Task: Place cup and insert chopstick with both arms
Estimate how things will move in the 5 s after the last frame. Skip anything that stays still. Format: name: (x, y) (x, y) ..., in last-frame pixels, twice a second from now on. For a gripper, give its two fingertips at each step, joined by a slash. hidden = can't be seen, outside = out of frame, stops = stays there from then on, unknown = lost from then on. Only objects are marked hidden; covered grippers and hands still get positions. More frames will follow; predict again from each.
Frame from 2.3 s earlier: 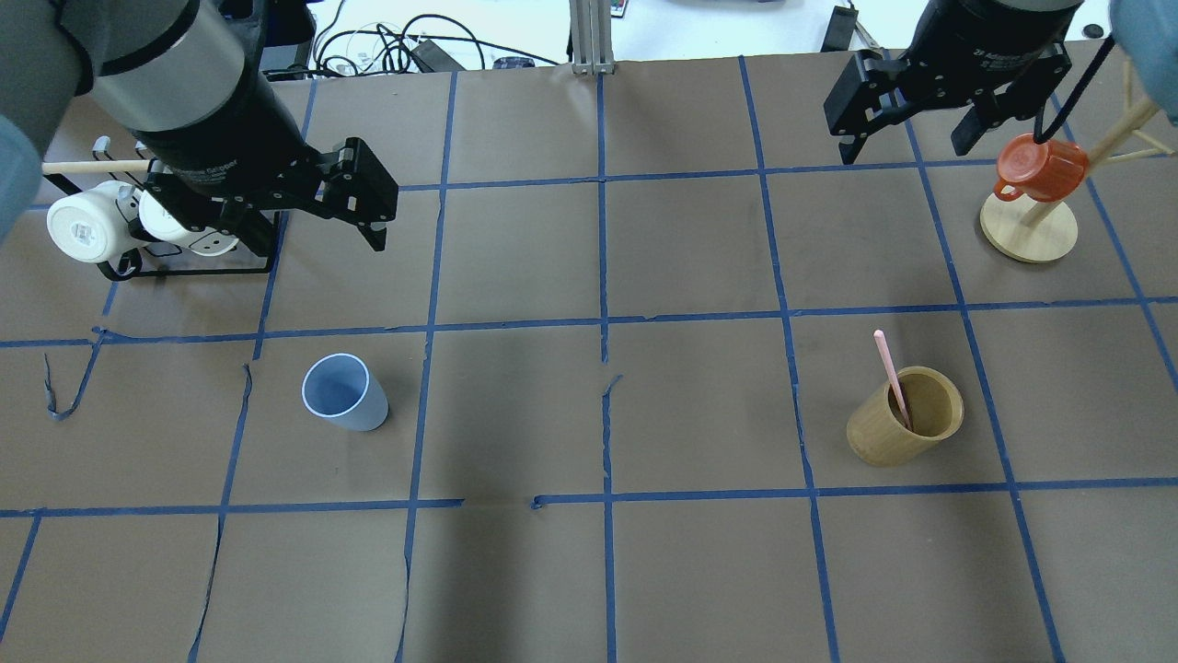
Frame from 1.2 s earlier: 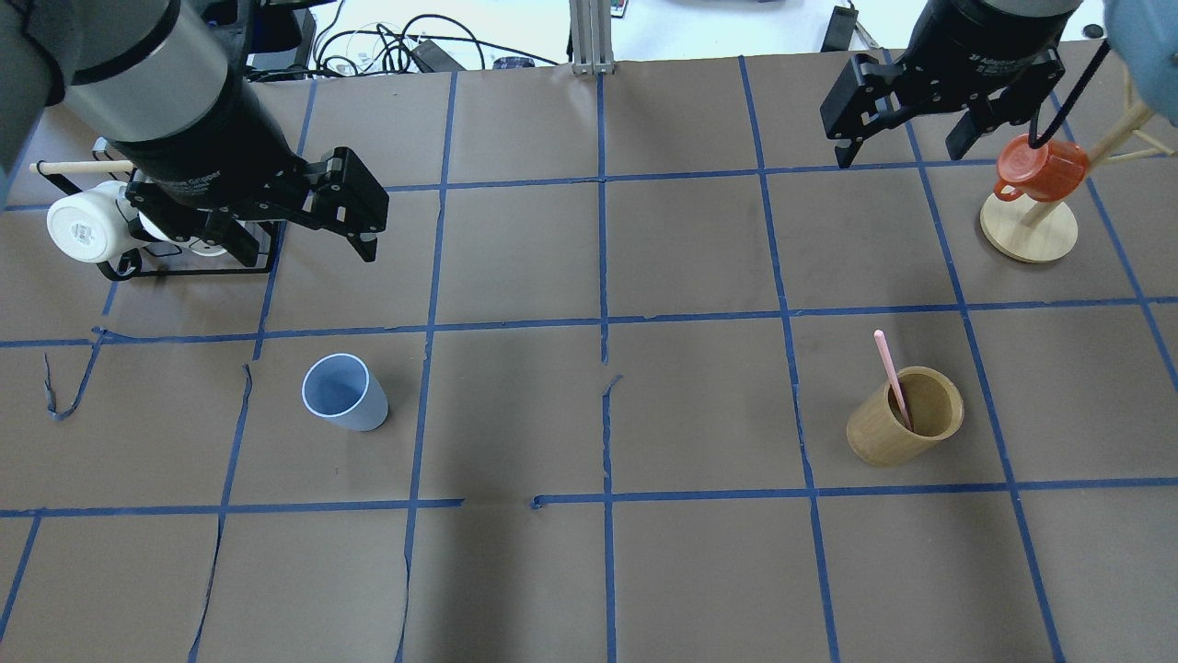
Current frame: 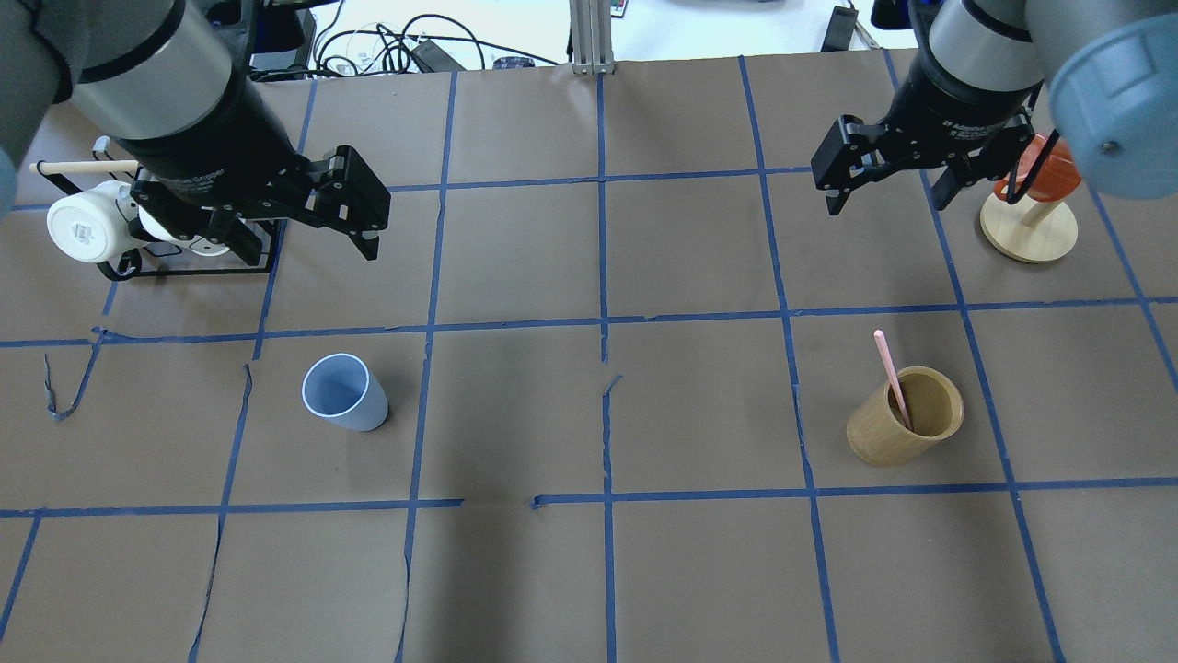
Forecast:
light blue cup: (344, 392) (344, 392) (344, 392) (344, 392) (344, 392) (344, 392) (344, 392) (347, 395) (351, 398) (392, 374) (483, 356)
robot's left gripper: (263, 257)/(370, 250) (260, 256)/(367, 249) (259, 260)/(366, 252) (262, 271)/(367, 263) (292, 342)/(377, 337) (325, 368)/(397, 367) (340, 388)/(401, 388) (364, 401)/(393, 401) (378, 397)/(382, 397) (423, 359)/(427, 358) (533, 345)/(537, 343)
robot's right gripper: (837, 207)/(933, 203) (842, 235)/(933, 218) (849, 301)/(916, 254) (847, 356)/(894, 300) (860, 354)/(887, 312) (864, 357)/(887, 316) (867, 358)/(883, 329) (873, 363)/(881, 348) (878, 361)/(884, 351) (880, 355)/(883, 348) (896, 325)/(901, 319)

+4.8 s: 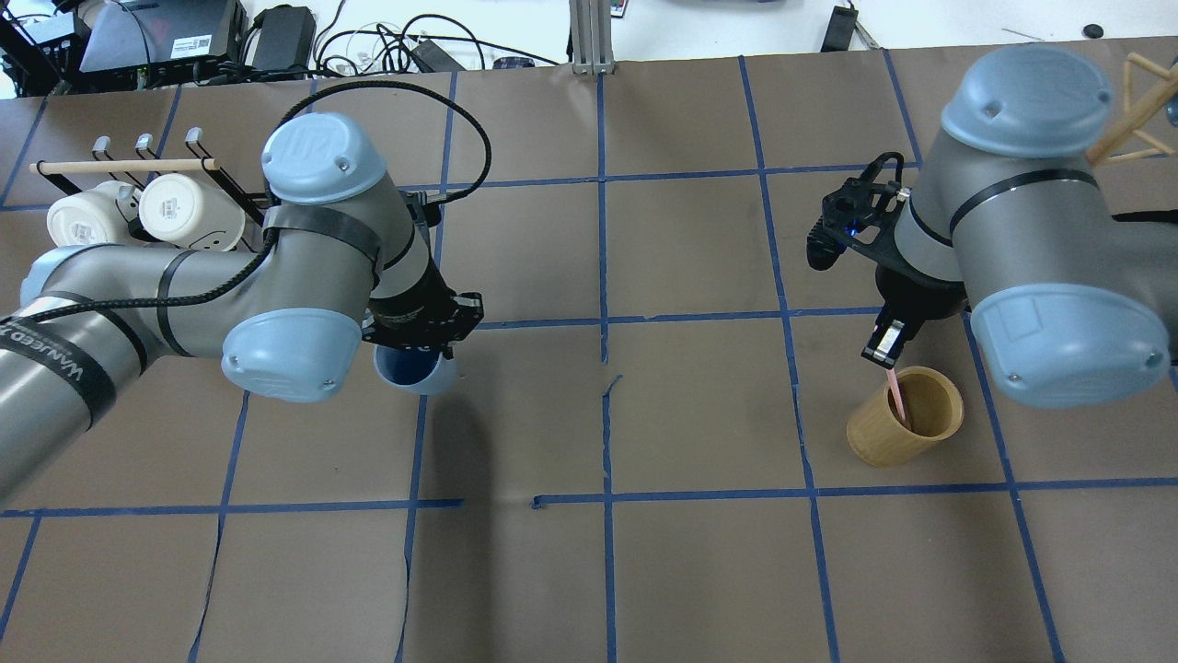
light blue cup: (414, 361) (552, 351) (592, 343) (608, 336) stops
pink chopstick: (896, 394) (917, 365) (928, 328) (892, 281) (859, 242) (760, 209) (661, 210) (628, 242) (623, 270) (621, 295) (648, 300)
robot's left gripper: (477, 349)/(481, 348) (582, 337)/(586, 335) (618, 324)/(623, 321) (596, 326)/(645, 294) (558, 272)/(629, 239) (460, 247)/(548, 233) (375, 264)/(473, 258) (357, 258)/(455, 252) (349, 232)/(445, 225) stops
robot's right gripper: (886, 343)/(890, 337) (904, 305)/(910, 300) (922, 246)/(930, 241) (895, 190)/(905, 187) (867, 150)/(877, 148) (784, 129)/(793, 128) (677, 148)/(686, 147) (639, 187)/(648, 187) (627, 216)/(635, 216) (620, 226)/(640, 225) (592, 205)/(672, 202)

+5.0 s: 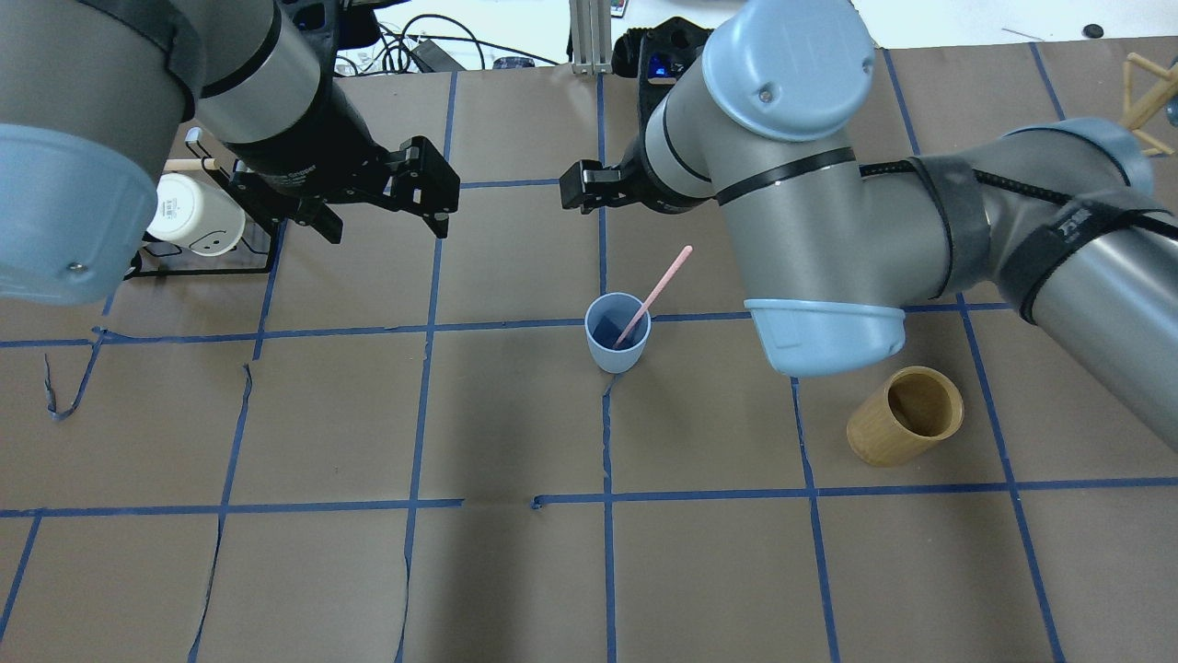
robot's right gripper: (592, 202)/(674, 198) (631, 156)/(722, 156) (751, 177)/(849, 166) (792, 185)/(891, 171) (808, 195)/(907, 183) (813, 183)/(912, 171) stops

